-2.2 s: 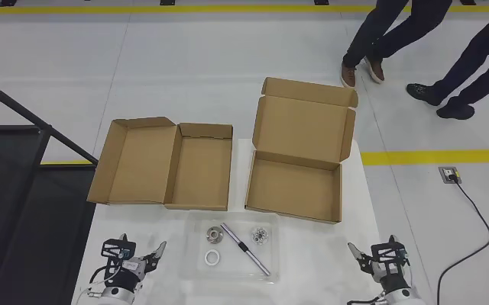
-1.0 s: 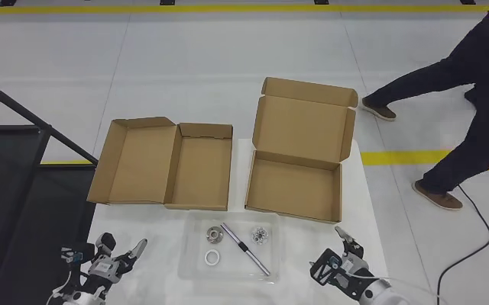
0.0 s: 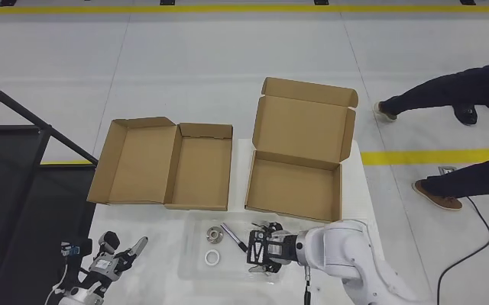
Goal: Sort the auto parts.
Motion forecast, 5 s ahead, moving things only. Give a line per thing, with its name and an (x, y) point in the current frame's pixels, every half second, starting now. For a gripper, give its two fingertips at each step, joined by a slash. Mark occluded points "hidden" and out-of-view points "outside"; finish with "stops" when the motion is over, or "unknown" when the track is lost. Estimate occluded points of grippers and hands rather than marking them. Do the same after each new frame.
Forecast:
round silver hub: hidden (260, 236) (260, 236) hidden hidden hidden (283, 194) (270, 179) (268, 178) (267, 176) (270, 178)
right gripper: (249, 271)/(252, 223) (250, 271)/(251, 227) (250, 263)/(251, 223) (252, 254)/(252, 222) (254, 246)/(254, 223) (261, 233)/(265, 213) (279, 203)/(287, 186) (266, 186)/(274, 171) (264, 185)/(271, 170) (262, 184)/(270, 169) (266, 185)/(273, 171)

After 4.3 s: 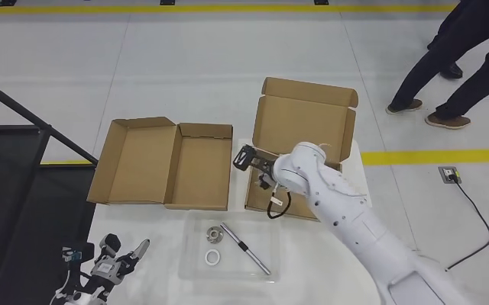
right gripper: (261, 183)/(268, 168) (264, 185)/(272, 170) (268, 186)/(275, 172) (264, 181)/(271, 168) (263, 182)/(270, 166) (251, 205)/(255, 182) (240, 227)/(239, 197) (231, 243)/(230, 206) (228, 253)/(228, 215) (226, 260)/(232, 227) (232, 257)/(240, 230)

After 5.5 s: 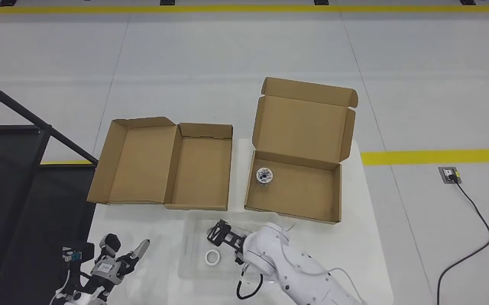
metal rod with black band: hidden hidden hidden hidden (239, 222) (291, 218) (304, 198) (303, 188) (304, 184) (305, 178) (304, 185)
right gripper: (235, 258)/(246, 236) (238, 257)/(249, 239) (240, 249)/(244, 244) (237, 246)/(241, 240) (235, 224)/(238, 218) (285, 220)/(289, 213) (299, 198)/(303, 193) (299, 188)/(303, 182) (299, 185)/(304, 180) (300, 179)/(305, 173) (299, 186)/(304, 180)

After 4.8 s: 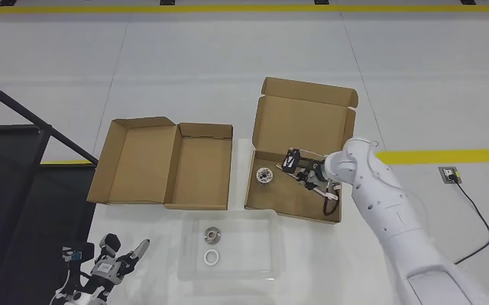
metal rod with black band: (304, 183) (303, 189) (303, 193) stops
left gripper: (109, 235)/(148, 240) (109, 235)/(148, 240) (109, 235)/(148, 240) (112, 232)/(150, 238) (109, 231)/(147, 235) (113, 235)/(146, 238) (120, 240)/(147, 243) (128, 243)/(150, 246) (136, 242)/(157, 247) (144, 241)/(165, 247) (147, 242)/(168, 248)
right gripper: (300, 185)/(304, 178) (299, 189)/(303, 183) (297, 192)/(303, 182) (289, 191)/(298, 168) (277, 212)/(280, 176) (258, 227)/(256, 187) (238, 239)/(231, 197) (223, 249)/(213, 207) (218, 252)/(204, 217) (213, 254)/(199, 224) (215, 246)/(204, 226)

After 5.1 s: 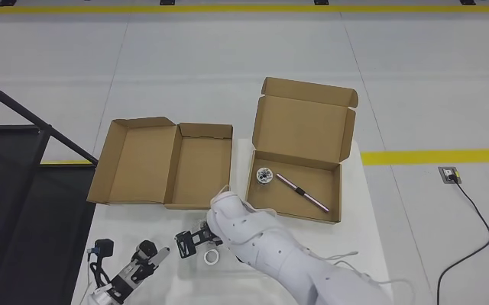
metal flange: hidden hidden hidden (199, 225) (195, 227) (196, 223) (200, 197) (202, 186) (208, 185) (212, 189) (213, 194)
left gripper: (147, 242)/(169, 249) (146, 241)/(168, 247) (145, 241)/(167, 247) (143, 242)/(164, 249) (145, 241)/(167, 248) (141, 238)/(162, 244) (130, 237)/(147, 242) stops
right gripper: (215, 244)/(206, 226) (214, 243)/(206, 227) (209, 239)/(201, 224) (202, 233)/(194, 217) (199, 235)/(191, 219) (200, 231)/(194, 215) (201, 205)/(199, 189) (202, 194)/(201, 178) (208, 193)/(207, 177) (211, 197)/(212, 181) (209, 203)/(212, 186)

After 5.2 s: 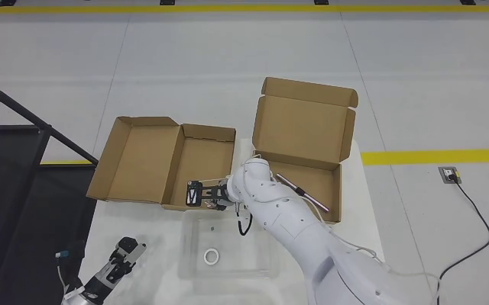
right gripper: (208, 205)/(212, 187) (208, 205)/(212, 187) (208, 205)/(212, 187) (205, 205)/(208, 181) (201, 204)/(203, 171) (202, 223)/(198, 187) (206, 256)/(193, 219) (210, 276)/(191, 241) (213, 279)/(193, 247) (215, 281)/(195, 252) (215, 276)/(201, 256)

